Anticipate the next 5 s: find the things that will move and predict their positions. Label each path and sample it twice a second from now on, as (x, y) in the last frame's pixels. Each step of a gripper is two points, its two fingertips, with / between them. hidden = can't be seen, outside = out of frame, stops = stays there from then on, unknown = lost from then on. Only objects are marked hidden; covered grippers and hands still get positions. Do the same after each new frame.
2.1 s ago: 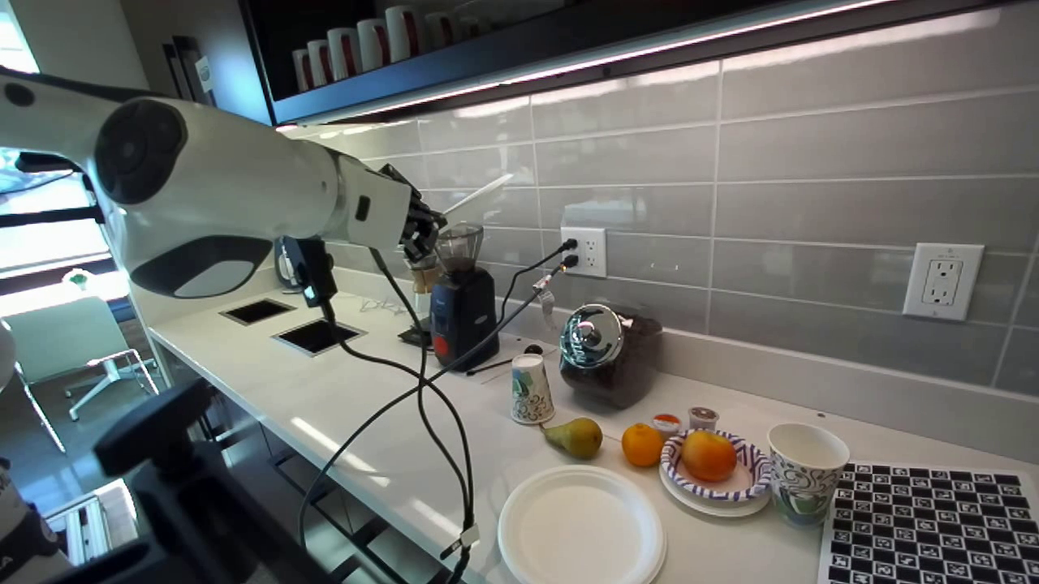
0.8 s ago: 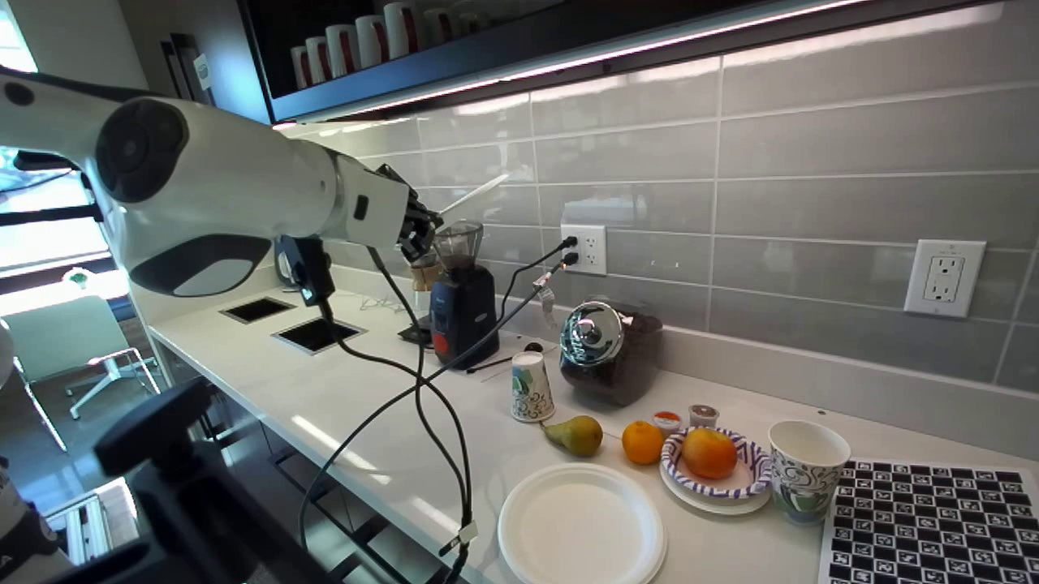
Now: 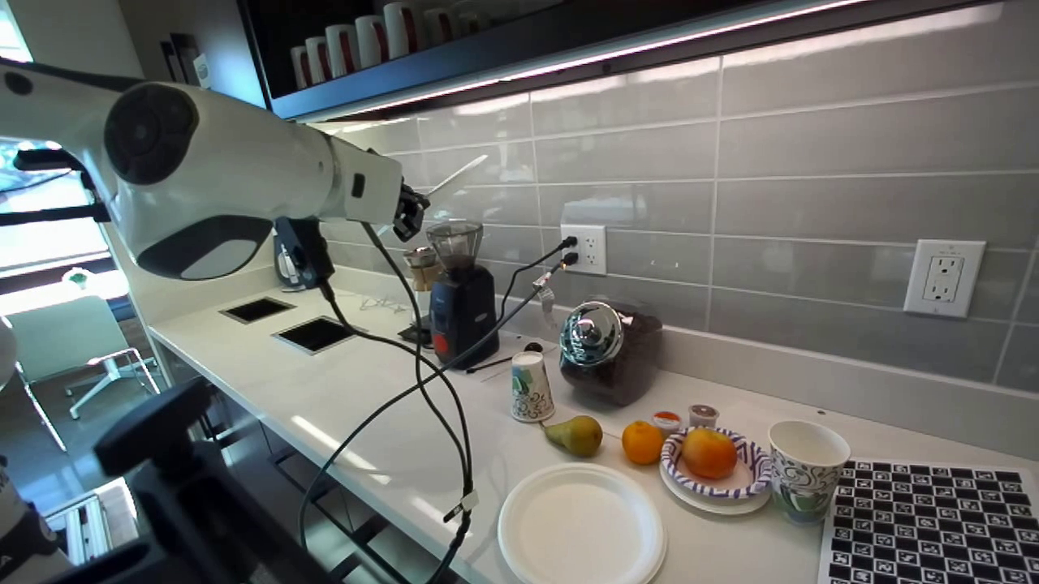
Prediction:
white paper plate: (430, 193) (421, 189) (388, 164) (367, 153) (347, 141) (339, 117) (344, 76) (356, 26) (355, 2) hidden hidden
gripper: (425, 208)/(424, 206) (416, 203)/(415, 201) (383, 168)/(382, 166) (371, 147)/(370, 146) (347, 137)/(345, 136) (337, 104)/(335, 103) (339, 68)/(337, 67) (355, 4)/(353, 3) outside outside outside

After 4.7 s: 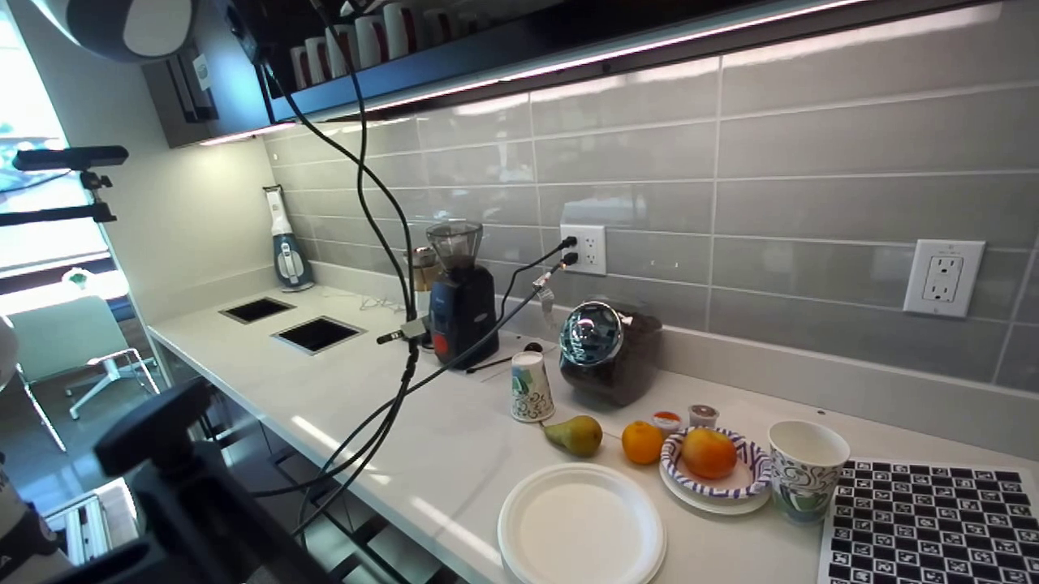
white paper plate: hidden hidden hidden hidden hidden hidden (483, 5) (488, 9) (497, 15) stops
gripper: outside outside outside outside outside outside (471, 6)/(471, 4) (480, 7)/(480, 5) (491, 13)/(491, 11) (499, 9)/outside outside

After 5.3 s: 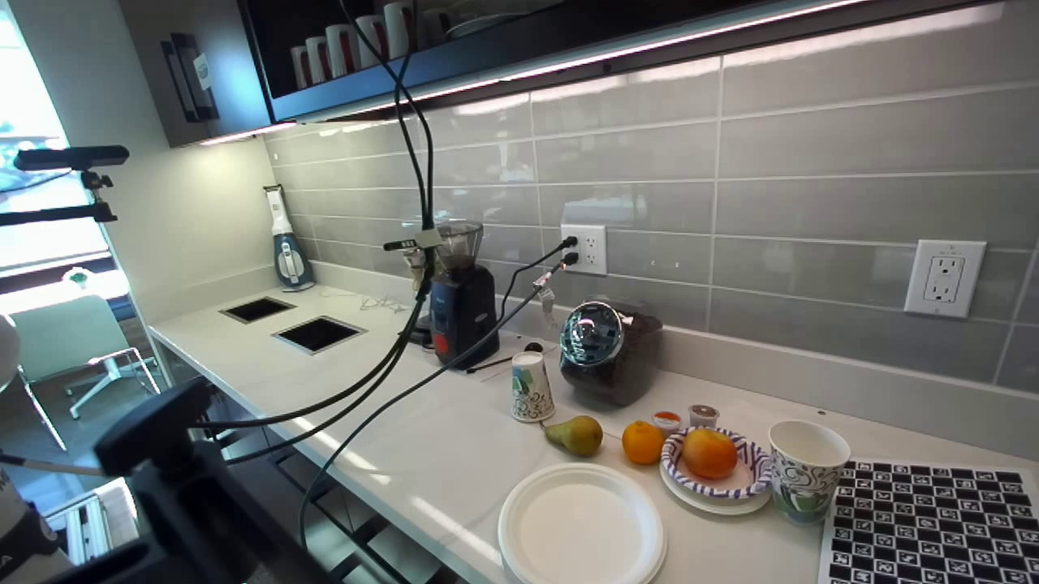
gripper: outside (445, 14)/outside (410, 59)/(401, 18) (453, 117)/(440, 96) (453, 193)/(440, 178) (430, 166)/(421, 154) (406, 273)/(407, 251) (449, 326)/(435, 313) (470, 351)/(449, 337) (465, 377)/(445, 360) (469, 417)/(446, 403)

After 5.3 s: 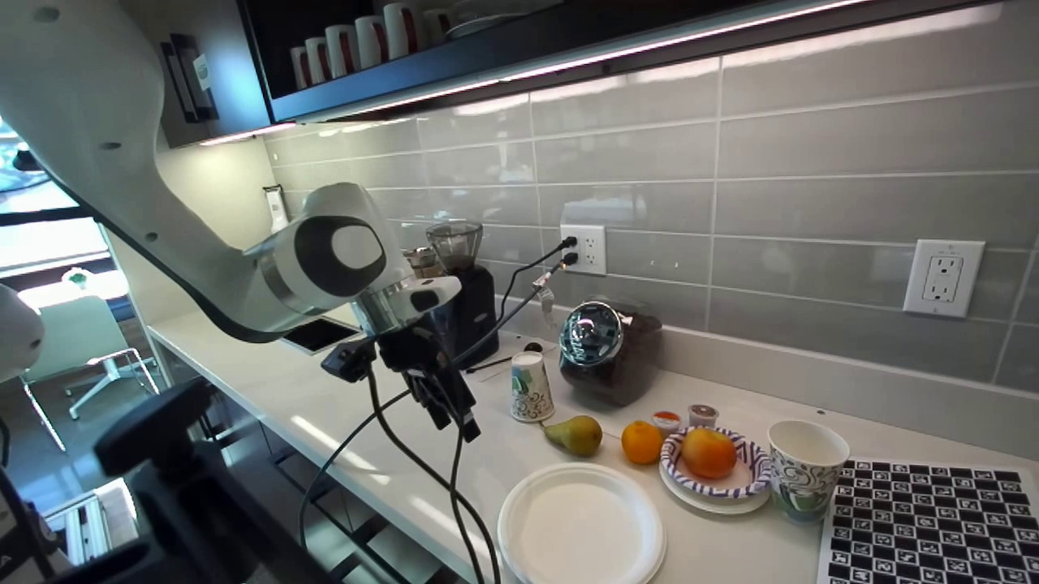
gripper: (474, 436)/(448, 425) (477, 456)/(450, 443) (499, 479)/(469, 473) (525, 474)/(491, 472) (532, 480)/(497, 478) (537, 485)/(503, 482) (543, 490)/(509, 487) (542, 494)/(509, 491) (536, 501)/(518, 499) (530, 505)/(529, 505) (529, 494)/(529, 494)

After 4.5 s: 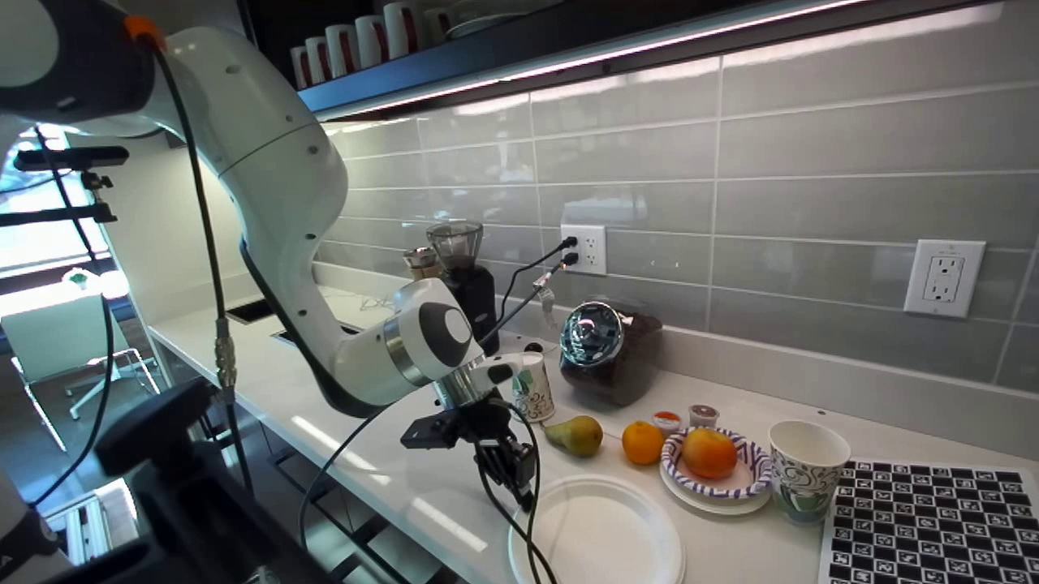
white paper plate: (594, 543) (589, 534) (544, 508) (517, 430) (500, 338) (487, 240) (476, 169) (467, 153) (448, 110) (432, 105) (413, 113)
gripper: (530, 505)/(529, 505) (528, 492)/(528, 492) (489, 449)/(488, 449) (458, 394)/(457, 395) (434, 308)/(434, 309) (423, 222)/(422, 223) (410, 191)/(410, 192) (404, 174)/(404, 175) (385, 133)/(385, 134) (366, 117)/(366, 118) (347, 136)/(347, 138)

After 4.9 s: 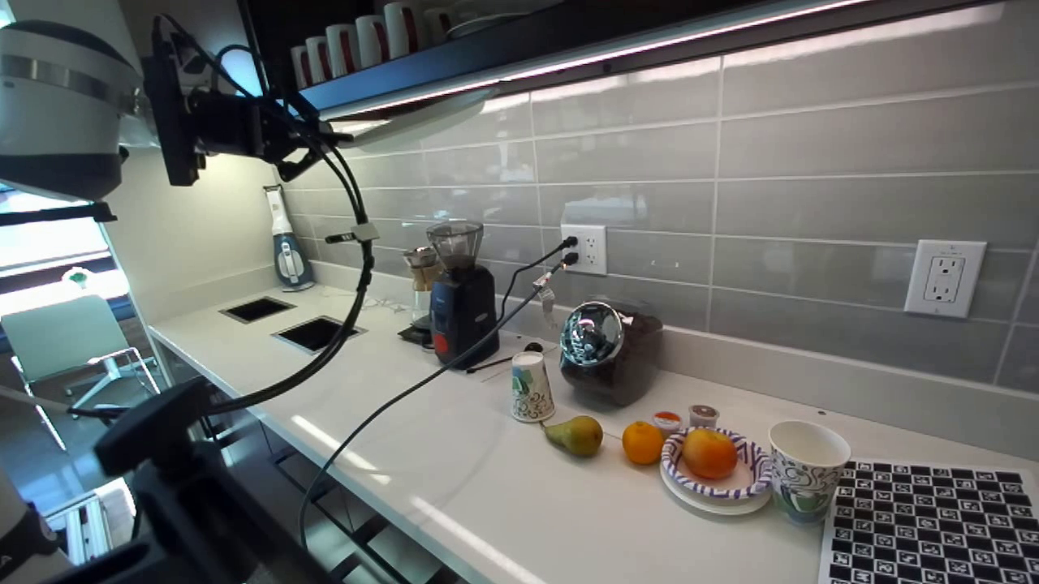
white paper plate: (419, 122) (378, 54) (354, 13) hidden hidden hidden hidden hidden hidden (500, 0) (506, 4)
gripper: (351, 138)/(351, 139) (312, 92)/(313, 94) outside/(297, 1) outside outside outside outside outside outside outside outside

